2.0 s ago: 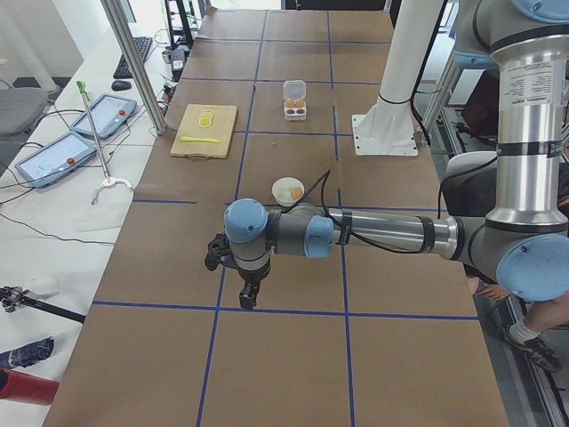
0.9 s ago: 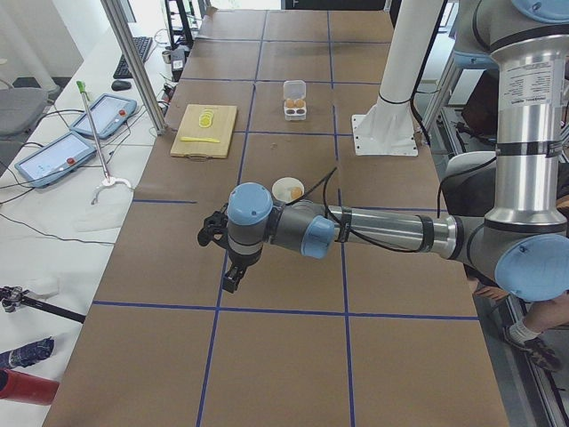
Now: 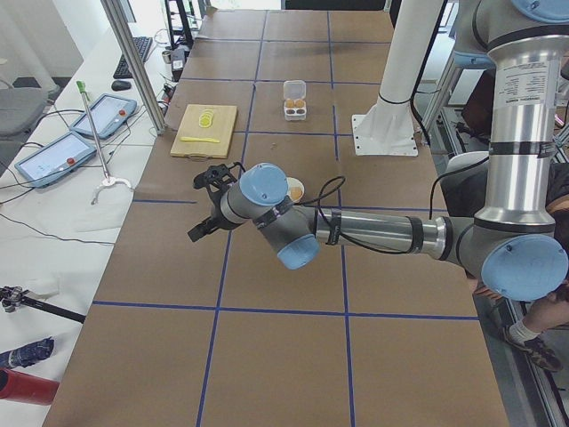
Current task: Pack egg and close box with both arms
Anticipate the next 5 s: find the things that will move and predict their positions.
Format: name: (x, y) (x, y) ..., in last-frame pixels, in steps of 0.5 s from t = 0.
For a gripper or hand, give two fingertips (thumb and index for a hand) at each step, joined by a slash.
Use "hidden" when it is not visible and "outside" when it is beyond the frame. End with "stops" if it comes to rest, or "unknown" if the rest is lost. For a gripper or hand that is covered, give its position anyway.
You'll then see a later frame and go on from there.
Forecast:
robot's left gripper: (196, 235)/(224, 220) (208, 210)/(233, 195) (231, 185)/(252, 169) (258, 177)/(277, 164) (268, 181)/(286, 172) (273, 189)/(289, 181) (279, 192)/(295, 184) (280, 194)/(296, 187) (280, 196)/(296, 189) stops

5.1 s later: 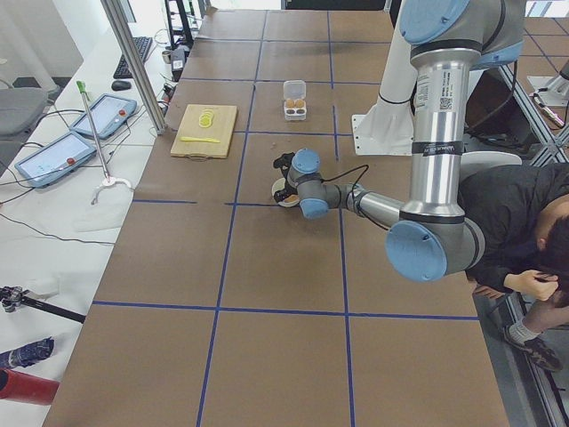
brown egg: (293, 198) (293, 198) (294, 198) (294, 198) (293, 198) (293, 197) (293, 197) (293, 197) (291, 192) (284, 174) (285, 154)
human hand on the right: (555, 277)/(557, 285) (555, 281)/(558, 287) (555, 285)/(558, 289) (553, 283)/(553, 289) (552, 282)/(548, 290) (550, 281)/(544, 290) (546, 284)/(552, 293) (543, 287)/(559, 295) (544, 289)/(565, 298) (555, 289)/(567, 299) (560, 288)/(567, 298)
robot's left gripper: (281, 200)/(299, 192) (282, 201)/(299, 193) (284, 199)/(297, 193) (285, 197)/(295, 193) (283, 196)/(298, 189) (283, 198)/(299, 190) (283, 202)/(299, 194) (284, 203)/(299, 196) (284, 200)/(297, 194) (279, 185)/(292, 179) (271, 150)/(284, 143)

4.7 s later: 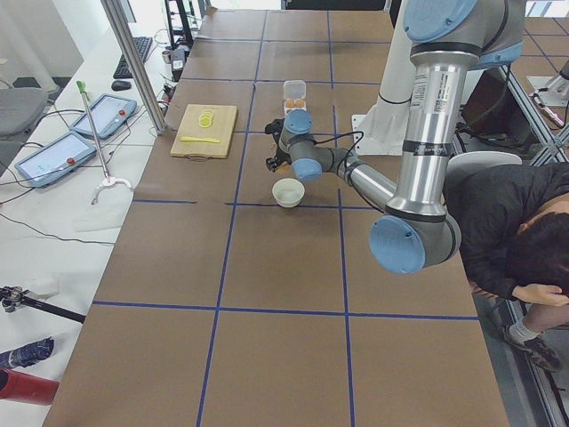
brown egg: (281, 166) (287, 144) (293, 122) (299, 103) (302, 103) (302, 106) stops
human hand on the right: (560, 289)/(567, 300) (559, 287)/(567, 297) (558, 284)/(567, 294) (558, 283)/(567, 292) (564, 293)/(567, 303) (564, 300)/(567, 312) (557, 293)/(567, 302) (553, 286)/(567, 293) (559, 291)/(567, 301) (565, 304)/(567, 313) (561, 298)/(567, 306)
robot's left gripper: (274, 171)/(288, 165) (270, 134)/(282, 125) (284, 109)/(291, 96) (299, 101)/(302, 87) (299, 99)/(302, 86) (297, 102)/(299, 88) (296, 109)/(298, 96) stops

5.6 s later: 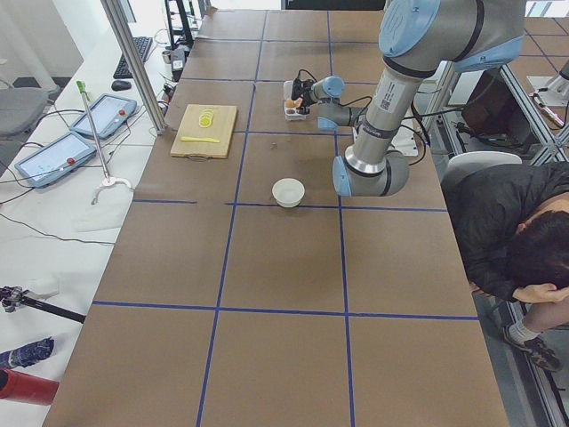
human hand on the right: (556, 287)/(567, 294) (556, 288)/(567, 295) (556, 289)/(567, 296) (558, 294)/(567, 301) (565, 304)/(567, 312) outside outside outside outside outside outside
robot's left gripper: (298, 108)/(300, 92) (298, 104)/(301, 86) (292, 110)/(298, 92) (270, 125)/(280, 109) (237, 153)/(253, 140) (216, 235)/(235, 217) (238, 297)/(250, 268) (247, 302)/(257, 271) (245, 300)/(255, 269) stops
robot's right gripper: (291, 6)/outside (291, 6)/outside (291, 6)/outside (289, 5)/outside (286, 2)/outside (284, 9)/(284, 4) (288, 29)/(288, 24) (297, 59)/(298, 52) (293, 83)/(294, 74) (289, 95)/(291, 85) (280, 80)/(282, 71)

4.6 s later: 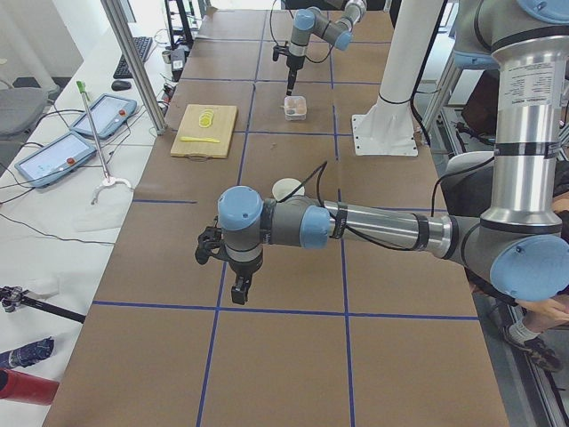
robot's left gripper: (244, 298)/(254, 268) (243, 299)/(253, 268) (246, 303)/(256, 272) (245, 303)/(257, 273) (248, 307)/(259, 276) (256, 304)/(265, 272) stops
robot's right gripper: (289, 95)/(290, 85) (278, 76)/(279, 66) (266, 38)/(264, 29) (279, 11)/(274, 3) (294, 6)/outside stops

